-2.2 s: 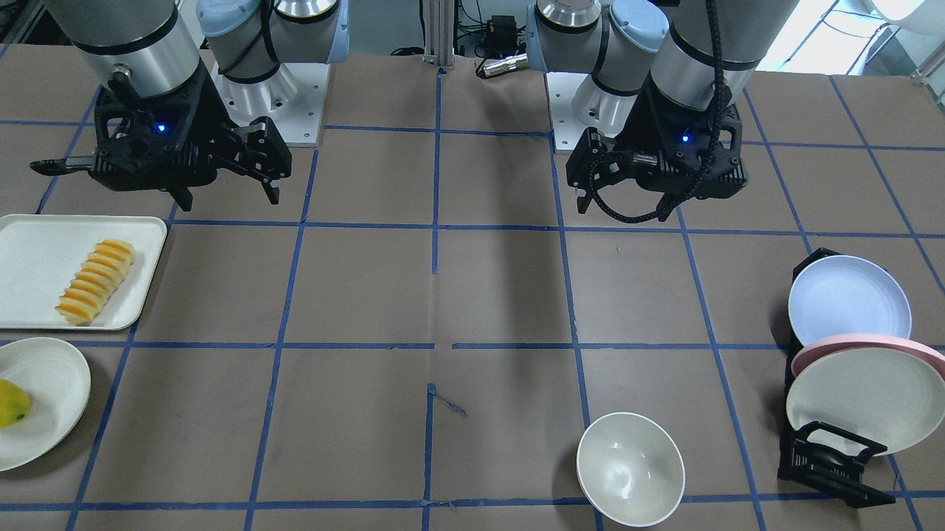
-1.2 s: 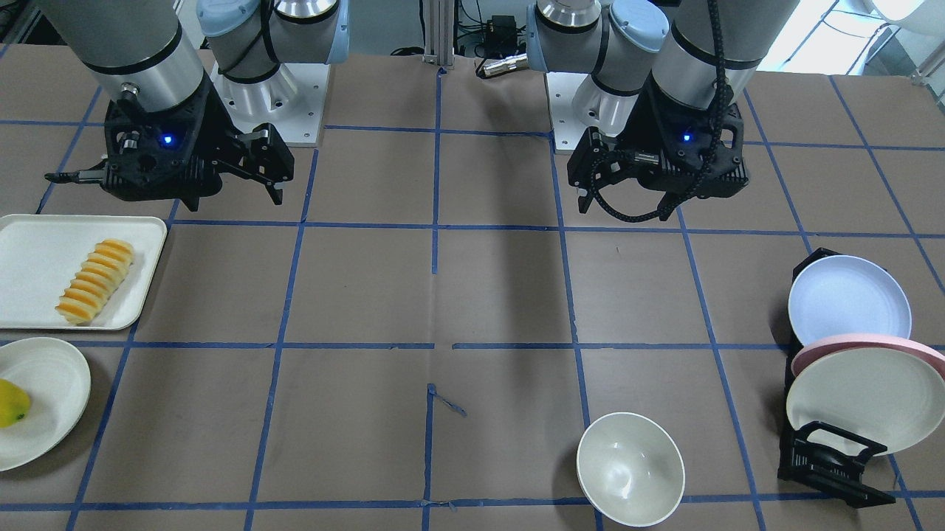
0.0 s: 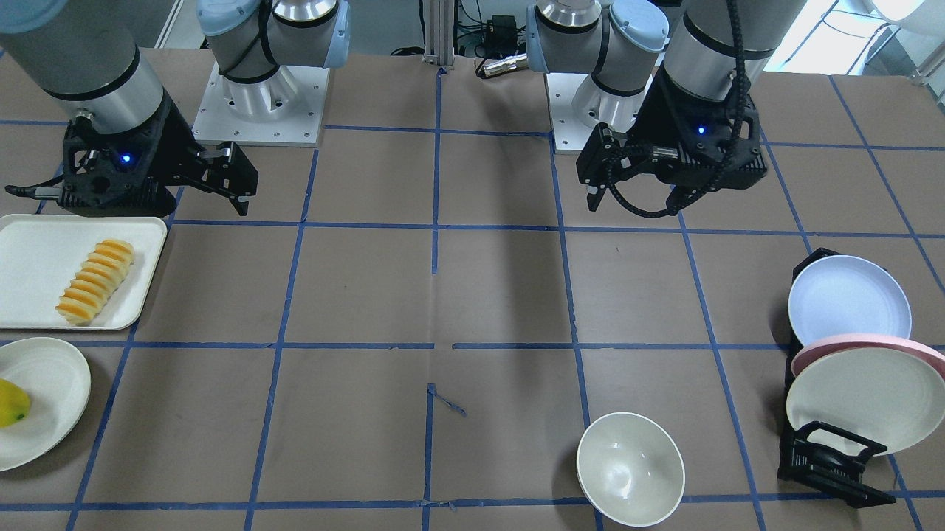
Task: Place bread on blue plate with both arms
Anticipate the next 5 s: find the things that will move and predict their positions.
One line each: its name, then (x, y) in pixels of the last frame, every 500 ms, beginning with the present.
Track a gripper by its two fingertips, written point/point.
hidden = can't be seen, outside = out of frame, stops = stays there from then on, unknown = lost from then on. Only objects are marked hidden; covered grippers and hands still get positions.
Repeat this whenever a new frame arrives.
sliced bread loaf: (96, 280) (96, 280) (96, 280) (100, 278) (106, 275) (115, 273) (108, 268) (96, 262) (93, 264) (100, 272) (119, 277)
blue plate: (849, 302) (849, 302) (849, 302) (849, 302) (849, 302) (849, 302) (849, 302) (849, 302) (852, 287) (859, 260) (783, 259)
robot's left gripper: (666, 210)/(594, 206) (743, 217)/(681, 229) (853, 211)/(822, 245) (904, 215)/(880, 256) (899, 240)/(879, 280) (883, 255)/(872, 280) (879, 260)/(869, 280) (874, 271)/(873, 272) (879, 263)/(879, 263) (894, 217)/(894, 217) (865, 176)/(865, 176)
robot's right gripper: (242, 209)/(168, 210) (152, 240)/(83, 243) (103, 294)/(41, 299) (98, 307)/(41, 313) (118, 292)/(65, 292) (128, 287)/(85, 286) (99, 285)/(91, 285) (87, 275)/(78, 275) (83, 280)/(76, 281) (92, 287)/(85, 288) (90, 294)/(82, 296)

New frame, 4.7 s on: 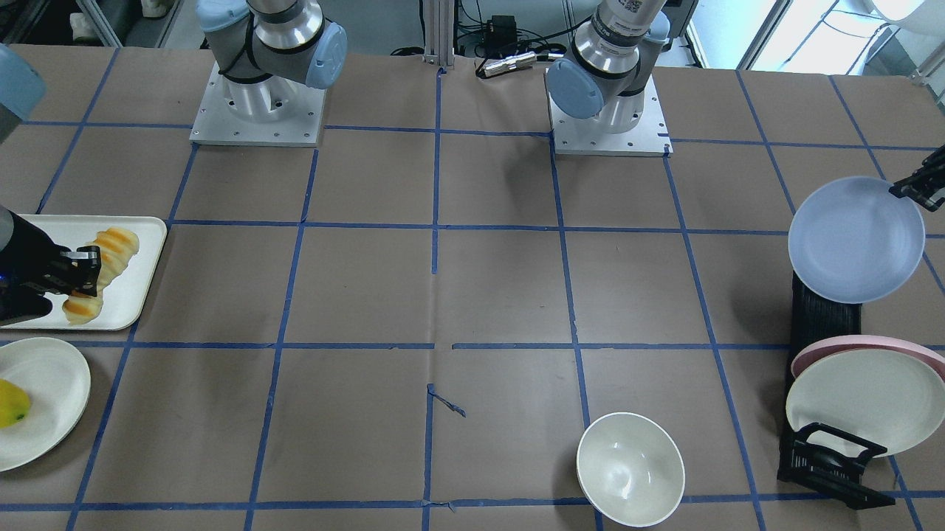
sliced bread loaf: (100, 274) (131, 279) (161, 284) (201, 286) (250, 286) (310, 294) (371, 307) (428, 325) (443, 341) (452, 350) (452, 350)
blue plate: (856, 239) (737, 271) (618, 303) (516, 330) (441, 350) stops
robot's left gripper: (894, 192)/(894, 192) (837, 183)/(837, 183) (718, 244)/(718, 244) (557, 308)/(557, 308) (488, 314)/(488, 314) (502, 311)/(482, 322) (547, 280)/(499, 303) (609, 172)/(548, 195) (635, 217)/(561, 218) (644, 232)/(569, 228) (647, 230)/(572, 226)
robot's right gripper: (93, 290)/(85, 292) (90, 295)/(82, 297) (141, 302)/(132, 304) (193, 304)/(186, 305) (241, 300)/(234, 301) (297, 298)/(290, 298) (371, 318)/(365, 320) (422, 337)/(416, 339) (442, 347)/(417, 354) (445, 347)/(389, 361) (319, 319)/(248, 329)

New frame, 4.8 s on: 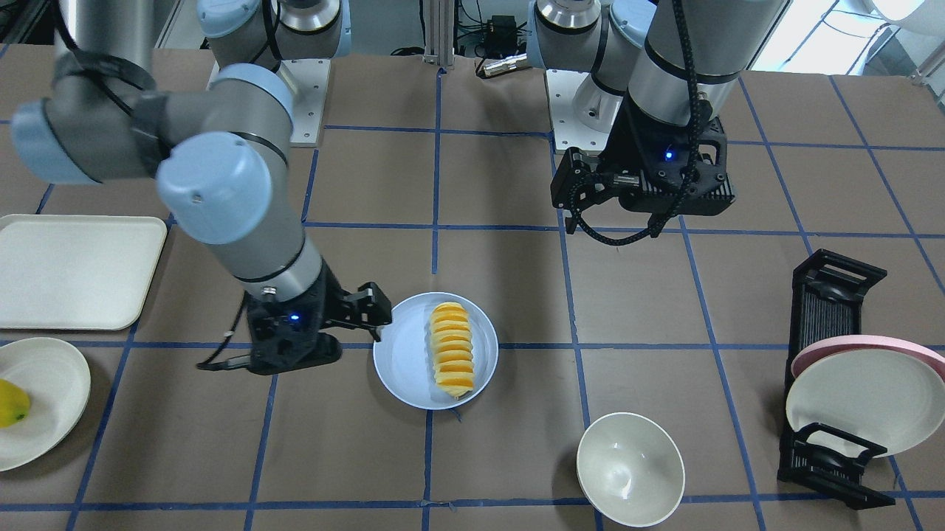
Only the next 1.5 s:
robot's right gripper: (375, 334)/(310, 347) (248, 259)/(167, 263) (264, 231)/(186, 232) (267, 235)/(189, 238)

